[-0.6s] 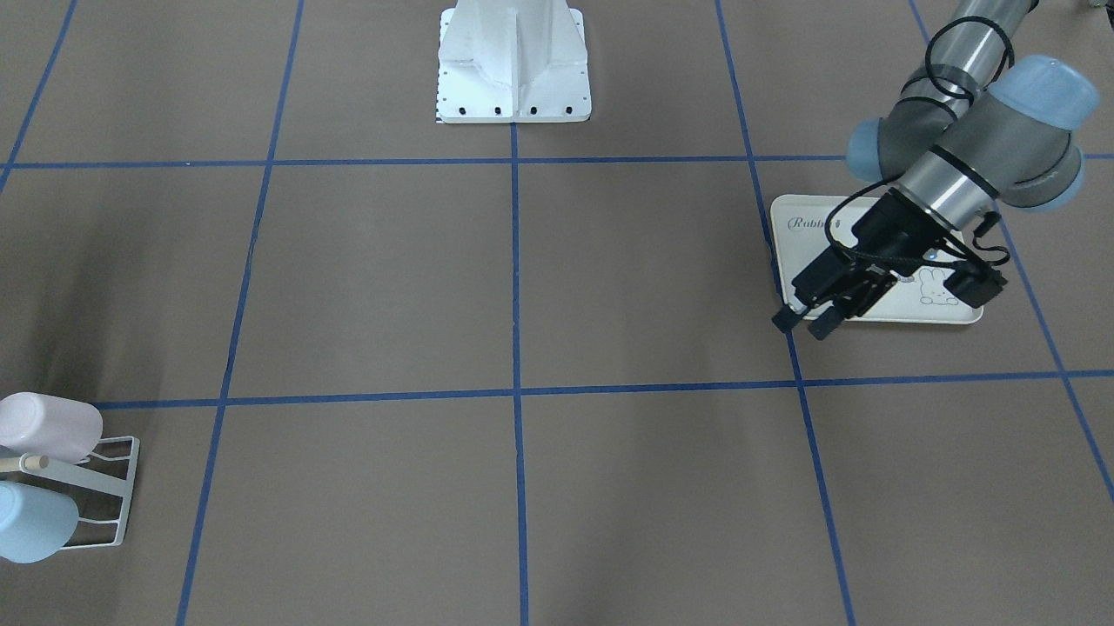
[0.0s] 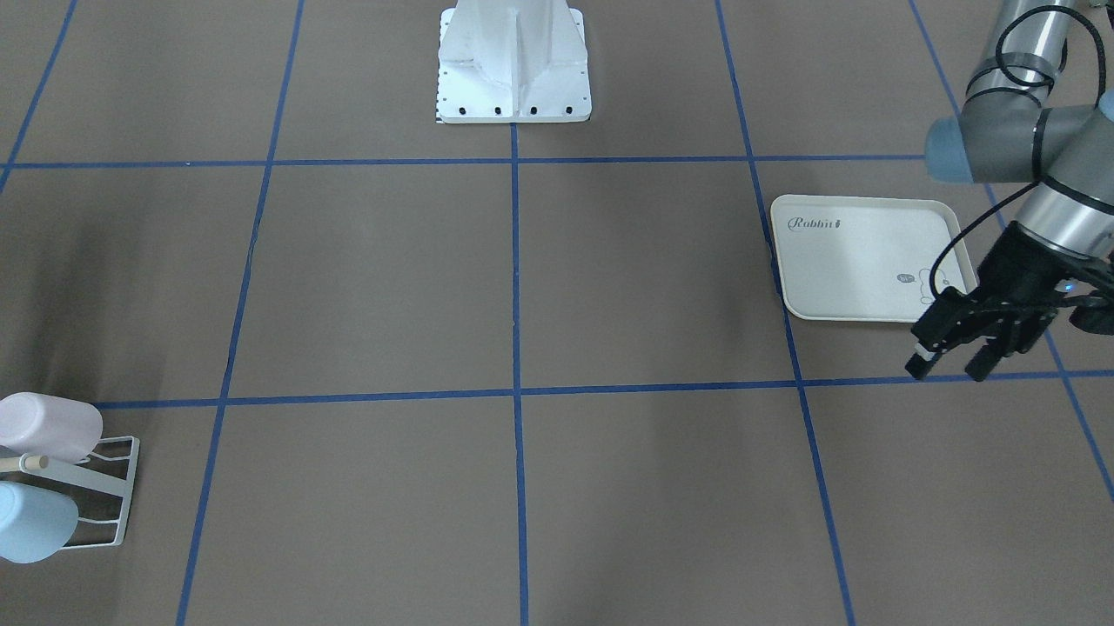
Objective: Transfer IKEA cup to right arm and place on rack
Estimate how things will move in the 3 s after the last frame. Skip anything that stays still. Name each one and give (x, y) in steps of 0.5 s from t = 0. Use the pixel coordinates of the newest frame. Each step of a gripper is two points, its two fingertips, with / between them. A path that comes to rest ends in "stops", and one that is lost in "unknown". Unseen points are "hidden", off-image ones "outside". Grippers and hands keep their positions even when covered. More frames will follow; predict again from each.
robot's left gripper: (1023, 380)/(959, 377) outside/(1080, 335) outside outside outside outside outside

